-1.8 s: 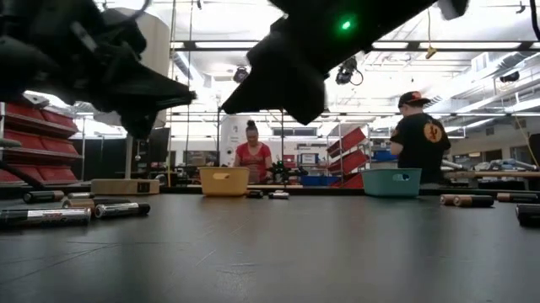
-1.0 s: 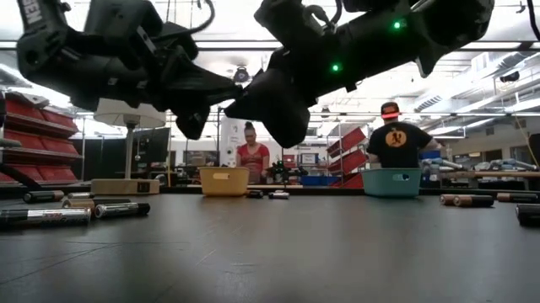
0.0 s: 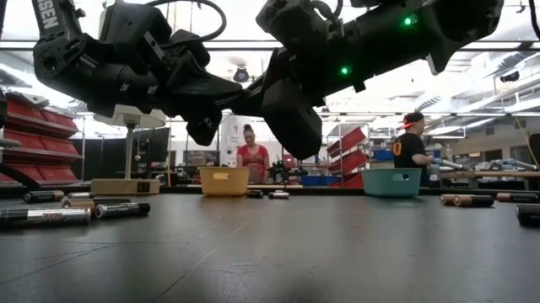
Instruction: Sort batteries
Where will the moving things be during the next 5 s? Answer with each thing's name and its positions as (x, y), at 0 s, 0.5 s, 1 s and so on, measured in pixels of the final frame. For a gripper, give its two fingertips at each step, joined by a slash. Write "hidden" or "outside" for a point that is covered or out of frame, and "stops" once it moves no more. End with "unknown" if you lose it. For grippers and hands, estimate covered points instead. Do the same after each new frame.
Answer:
thin AAA battery: (233, 98) (235, 105) (233, 109) (231, 111) (228, 112) (235, 120) (254, 139) (317, 122) (331, 123) (249, 131) hidden
left gripper: (241, 99)/(242, 88) (245, 108)/(244, 97) (244, 113)/(243, 101) (242, 114)/(241, 102) (239, 115)/(240, 102) (233, 125)/(232, 111) (219, 148)/(214, 133) (193, 173)/(186, 166) stops
right gripper: (235, 114)/(229, 106) (249, 125)/(243, 116) (252, 124)/(246, 116) (245, 120)/(240, 112) (237, 119)/(233, 111) (242, 126)/(238, 118) (265, 145)/(260, 138) (323, 123)/(319, 118) (338, 123)/(332, 118) (255, 131)/(249, 126) (233, 144)/(225, 141)

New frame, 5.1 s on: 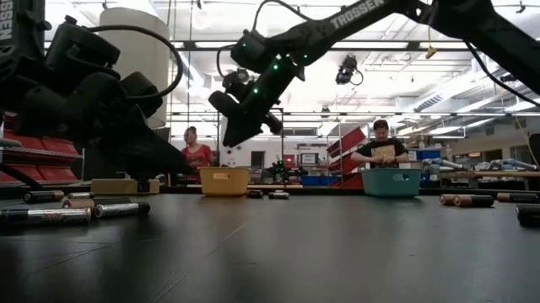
left gripper: (193, 173)/(188, 164) (193, 172)/(188, 164) (200, 171)/(194, 162) (233, 168)/(233, 156) (235, 166)/(240, 161) (231, 135)/(235, 131) (225, 109)/(229, 105) (208, 84)/(212, 79) (203, 91)/(206, 85) (199, 96)/(202, 90) (196, 98)/(198, 92)
right gripper: (231, 147)/(223, 144) (239, 108)/(229, 103) (264, 114)/(250, 104) (340, 163)/(333, 157) (384, 159)/(378, 151) (402, 158)/(395, 149) (464, 115)/(458, 107) (498, 100)/(489, 92) (510, 104)/(502, 96) (522, 110)/(515, 103) (527, 114)/(519, 109)

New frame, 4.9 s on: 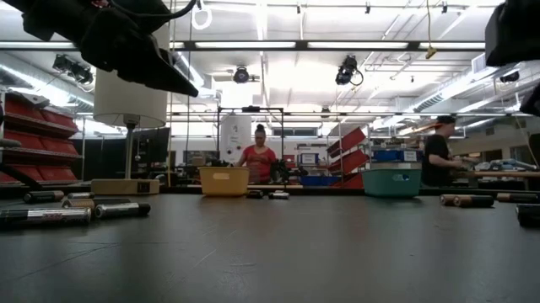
black AA battery: (536, 215) (536, 216) (535, 216) (510, 191) (455, 149) (398, 124) (381, 124) (380, 127) (379, 128) (378, 129) (386, 137)
left gripper: (196, 98)/(198, 92) (194, 98)/(197, 92) (194, 98)/(197, 92) (194, 97)/(197, 91) (200, 94)/(200, 87) (211, 80)/(209, 70) (217, 76)/(214, 61) (215, 78)/(210, 60) (214, 70)/(208, 52) (216, 71)/(210, 53) (217, 73)/(212, 56)
right gripper: (527, 114)/(519, 109) outside (538, 212)/(536, 205) (524, 193)/(515, 186) (472, 156)/(461, 151) (407, 127)/(400, 124) (387, 127)/(382, 124) (385, 129)/(380, 127) (385, 131)/(380, 128) (384, 131)/(379, 129) (394, 140)/(386, 138)

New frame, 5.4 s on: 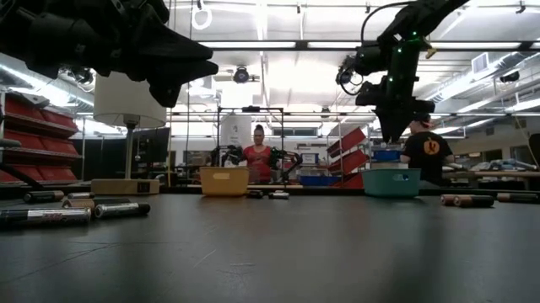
silver and black battery: (46, 217) (46, 217) (46, 217) (46, 217) (46, 217) (47, 217) (51, 218) (55, 219) (86, 217) (124, 215) (127, 212)
left gripper: (218, 68)/(213, 53) (214, 86)/(209, 72) (193, 103)/(186, 87) (136, 118)/(127, 92) (67, 132)/(82, 90) (25, 141)/(55, 90) (25, 141)/(59, 94) (25, 141)/(62, 98) stops
right gripper: (396, 143)/(386, 142) (337, 113)/(327, 106) (282, 103)/(271, 91) (222, 125)/(210, 112) (119, 112)/(108, 102) (58, 125)/(45, 115) (61, 177)/(42, 163) (64, 229)/(39, 211) (96, 234)/(77, 219) (135, 227)/(124, 217) (165, 217)/(157, 210)

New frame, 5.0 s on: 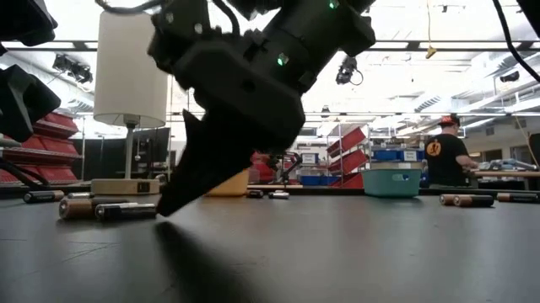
copper and black battery: (94, 208) (90, 208) (93, 208) (95, 208) (97, 208) (102, 208) (111, 207) (121, 206) (130, 205) (131, 205) (142, 203)
left gripper: (24, 141)/(61, 100) (24, 141)/(61, 100) (19, 161)/(49, 162) (16, 191)/(49, 197) (36, 207)/(66, 208) (75, 205)/(92, 200) (78, 206)/(97, 203) (80, 207)/(103, 206) (91, 212)/(110, 207) (91, 213)/(110, 207) (126, 204)/(134, 198)
right gripper: (165, 217)/(157, 210) (167, 214)/(158, 206) (128, 206)/(118, 198) (126, 213)/(116, 203) (127, 215)/(117, 204) (127, 208)/(117, 197) (142, 210)/(133, 200) (157, 212)/(149, 202) (152, 202)/(143, 193) (153, 203)/(144, 193) (144, 188)/(135, 178)

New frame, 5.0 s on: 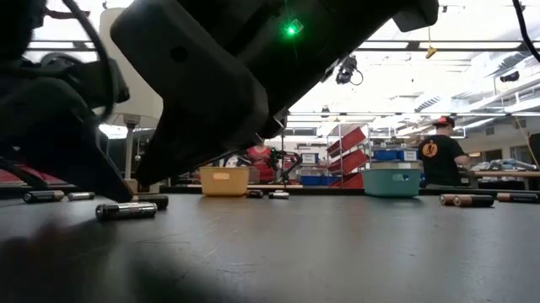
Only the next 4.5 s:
copper and black battery: (142, 203) (144, 203) (147, 203) (148, 203) (149, 202) (151, 202) (154, 201) (153, 202) (149, 202) (180, 188)
left gripper: (126, 204)/(134, 198) (136, 206)/(144, 201) (146, 208)/(155, 205) (150, 205)/(160, 199) (154, 199)/(163, 192) (157, 163)/(163, 158) (143, 133)/(148, 128) (132, 128)/(137, 123) (116, 132)/(123, 128) (87, 146)/(94, 141)
right gripper: (144, 188)/(135, 178) (144, 183)/(134, 172) (143, 178)/(133, 166) (156, 159)/(146, 147) (169, 162)/(160, 153) (169, 174)/(159, 167) (153, 178)/(139, 171) (156, 199)/(122, 189) (162, 211)/(120, 202) (180, 194)/(167, 189)

